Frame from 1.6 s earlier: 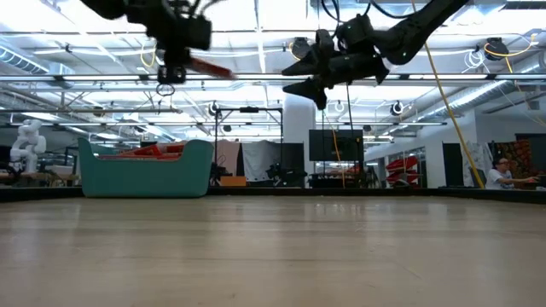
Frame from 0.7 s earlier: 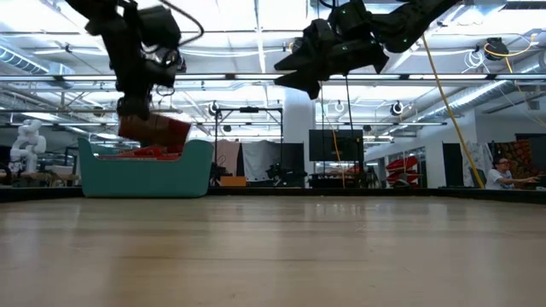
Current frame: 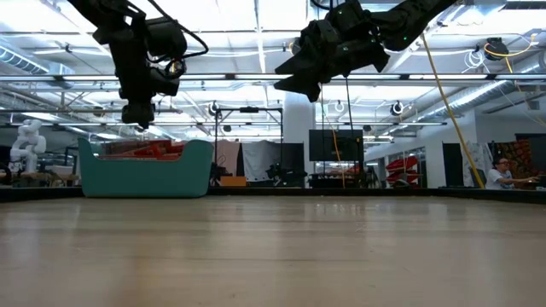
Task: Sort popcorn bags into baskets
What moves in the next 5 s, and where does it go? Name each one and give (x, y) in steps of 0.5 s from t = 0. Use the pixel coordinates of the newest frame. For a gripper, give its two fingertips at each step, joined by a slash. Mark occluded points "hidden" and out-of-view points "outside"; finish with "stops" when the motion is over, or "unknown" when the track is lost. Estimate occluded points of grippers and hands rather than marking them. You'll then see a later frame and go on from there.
robot's left gripper: (147, 123)/(147, 129) (157, 125)/(162, 128) (173, 82)/(173, 81) (165, 76)/(165, 76) (150, 90)/(150, 89) (144, 108)/(143, 108) (140, 104)/(140, 103) (141, 102)/(141, 102) (142, 103)/(141, 103) (142, 104)/(141, 104) (136, 111)/(135, 110)
robot's right gripper: (276, 71)/(275, 85) (274, 70)/(273, 84) (266, 75)/(267, 81) (306, 73)/(306, 73) (345, 80)/(345, 80) (367, 95)/(367, 95) (382, 93)/(382, 93) (398, 83)/(398, 83) (415, 78)/(415, 78) (422, 89)/(422, 89) (426, 90)/(426, 90)

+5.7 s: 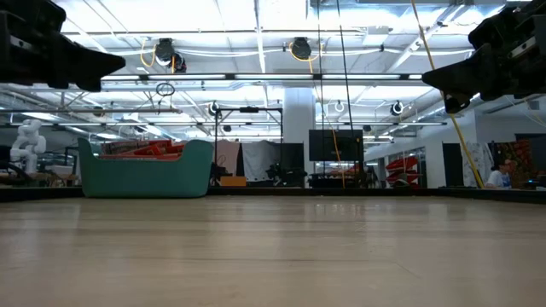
robot's left gripper: (123, 62)/(122, 62) (131, 74)/(130, 73) (131, 75)/(129, 74) (131, 71)/(130, 71) stops

